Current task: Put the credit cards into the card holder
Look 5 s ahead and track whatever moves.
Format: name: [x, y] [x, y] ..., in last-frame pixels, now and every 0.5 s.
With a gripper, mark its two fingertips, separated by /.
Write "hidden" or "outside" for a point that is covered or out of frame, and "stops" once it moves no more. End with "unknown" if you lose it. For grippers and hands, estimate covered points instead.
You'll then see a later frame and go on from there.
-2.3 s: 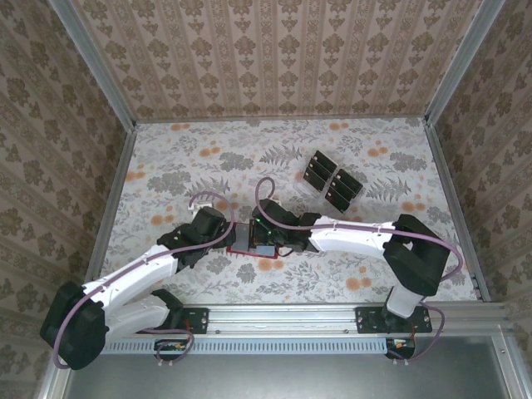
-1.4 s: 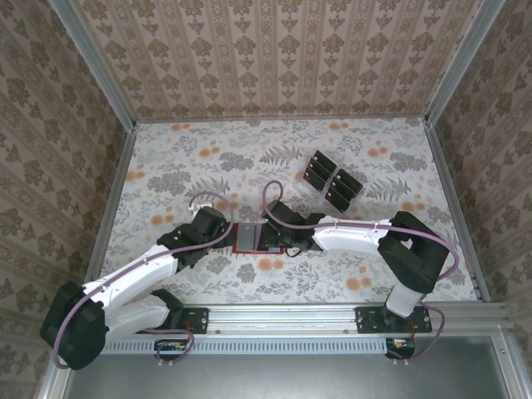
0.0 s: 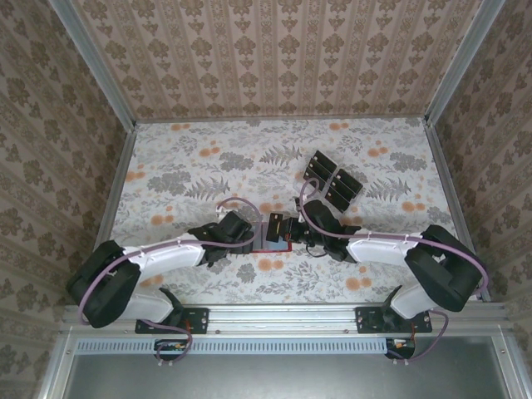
black credit card: [274, 228] [274, 229] [272, 229] [270, 230] [269, 232] [269, 234] [266, 239] [264, 239] [261, 239] [258, 238] [256, 238]
robot's left gripper: [216, 235]/[245, 238] [214, 236]/[242, 239] [213, 237]/[242, 239] [213, 237]/[242, 239] [213, 237]/[242, 239] [213, 237]/[242, 239] [213, 237]/[242, 239] [213, 237]/[241, 239] [213, 237]/[242, 239] [210, 232]/[239, 233] [200, 232]/[230, 230]
robot's right gripper: [279, 227]/[279, 227] [278, 229]/[278, 229] [276, 229]/[276, 229] [275, 229]/[275, 229] [272, 230]/[272, 230] [273, 235]/[273, 235] [271, 240]/[271, 240] [269, 240]/[269, 240] [263, 239]/[263, 239] [260, 237]/[269, 239] [268, 234]/[269, 234]

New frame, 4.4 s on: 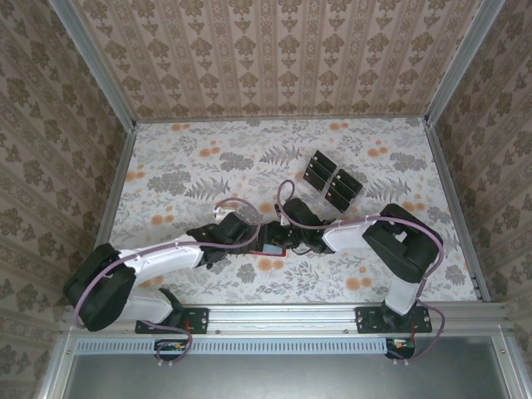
black credit card: [258, 239] [256, 238] [253, 238] [250, 238] [248, 237] [246, 237] [246, 237] [243, 237] stops
robot's left gripper: [212, 235]/[241, 237] [201, 231]/[230, 229] [199, 238]/[228, 237] [200, 241]/[229, 239] [201, 242]/[230, 240] [199, 240]/[228, 238] [199, 242]/[228, 240] [199, 242]/[228, 241] [199, 237]/[228, 234] stops
robot's right gripper: [258, 237]/[266, 239] [268, 234]/[270, 234] [265, 236]/[265, 236] [259, 234]/[259, 234] [252, 233]/[252, 233] [256, 231]/[257, 231] [258, 237]/[258, 237] [254, 237]/[254, 237] [251, 238]/[251, 238] [253, 237]/[255, 237] [253, 241]/[253, 241]

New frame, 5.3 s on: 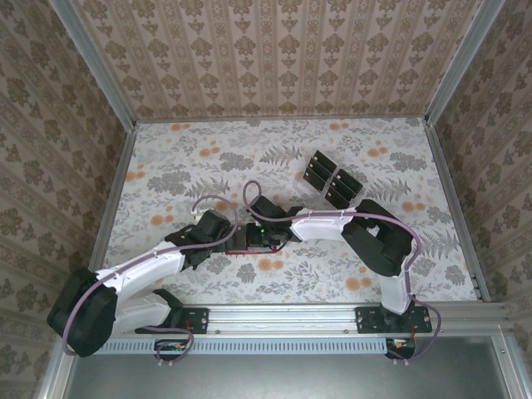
robot's right gripper: [249, 241]/[250, 241] [254, 239]/[263, 239] [266, 244]/[274, 245] [267, 246]/[274, 247] [265, 245]/[271, 246] [263, 246]/[270, 247] [262, 246]/[269, 247] [258, 244]/[263, 245] [258, 242]/[264, 243] [257, 229]/[263, 229] [265, 232]/[267, 232]

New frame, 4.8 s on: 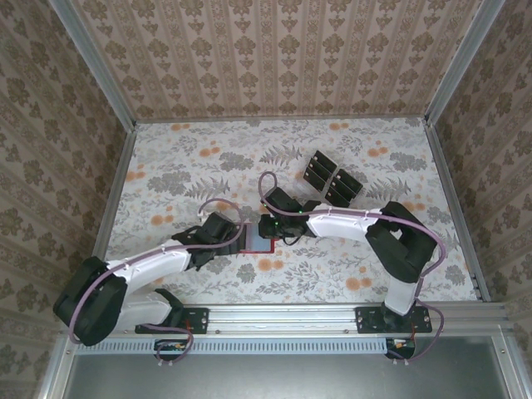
robot's left gripper: [202, 241]/[231, 239] [211, 238]/[240, 239] [217, 234]/[245, 236] [220, 233]/[249, 235] [220, 235]/[248, 236] [217, 234]/[246, 235] [219, 232]/[247, 234] [220, 235]/[248, 238] stops

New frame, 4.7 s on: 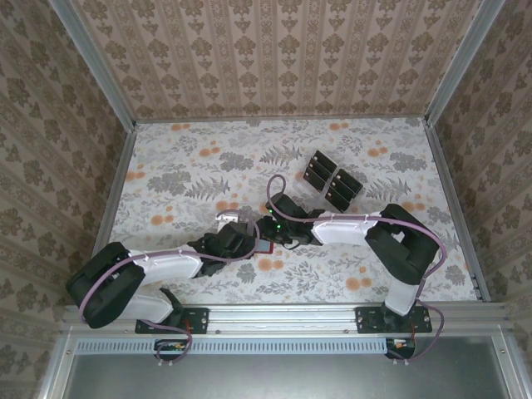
black credit card: hidden hidden hidden hidden hidden hidden hidden [244, 234] [241, 237] [237, 240] [234, 244]
robot's left gripper: [219, 238]/[247, 240] [219, 238]/[247, 240] [218, 238]/[246, 240] [216, 238]/[245, 240] [214, 239]/[243, 239] [213, 239]/[241, 239] [210, 240]/[239, 240] [207, 237]/[235, 237] [213, 231]/[242, 231] [205, 236]/[233, 232] [204, 236]/[232, 232]
robot's right gripper: [256, 233]/[265, 235] [258, 234]/[266, 237] [261, 239]/[270, 245] [255, 238]/[262, 246] [253, 237]/[259, 245] [251, 235]/[256, 243] [251, 233]/[256, 241] [267, 223]/[274, 230] [258, 208]/[266, 210] [257, 222]/[263, 222] [244, 239]/[249, 240]

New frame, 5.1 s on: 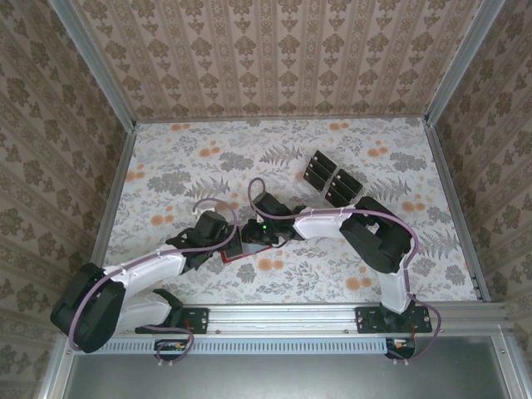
robot's left gripper: [204, 236]/[232, 232] [206, 238]/[233, 235] [210, 241]/[237, 239] [211, 240]/[239, 240] [215, 241]/[243, 241] [211, 240]/[240, 241] [210, 242]/[239, 241] [210, 242]/[238, 241] [210, 242]/[238, 241] [209, 242]/[238, 241] [205, 240]/[234, 238]
robot's right gripper: [244, 238]/[249, 239] [249, 225]/[256, 227] [252, 221]/[256, 222] [247, 228]/[250, 229] [247, 228]/[250, 229] [244, 223]/[252, 225] [255, 235]/[264, 238] [251, 241]/[260, 243] [251, 241]/[259, 243] [252, 241]/[255, 243] [253, 241]/[253, 241]

